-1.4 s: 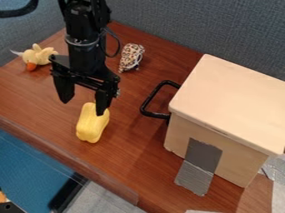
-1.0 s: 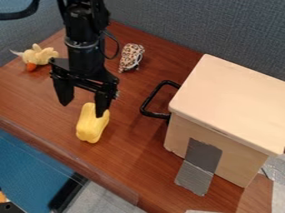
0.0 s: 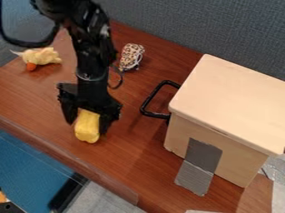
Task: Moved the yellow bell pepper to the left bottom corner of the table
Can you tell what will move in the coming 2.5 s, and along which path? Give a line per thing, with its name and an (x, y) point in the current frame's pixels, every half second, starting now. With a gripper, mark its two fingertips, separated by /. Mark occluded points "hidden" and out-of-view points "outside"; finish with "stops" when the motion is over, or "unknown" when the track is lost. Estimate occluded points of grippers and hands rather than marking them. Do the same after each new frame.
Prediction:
yellow bell pepper: (90, 123) (80, 102) (49, 91) (41, 90) stops
black robot gripper: (70, 124)/(102, 134) (62, 103)/(92, 113) (32, 96)/(61, 102) (23, 92)/(52, 97) (16, 67)/(51, 72) (18, 68)/(52, 73)

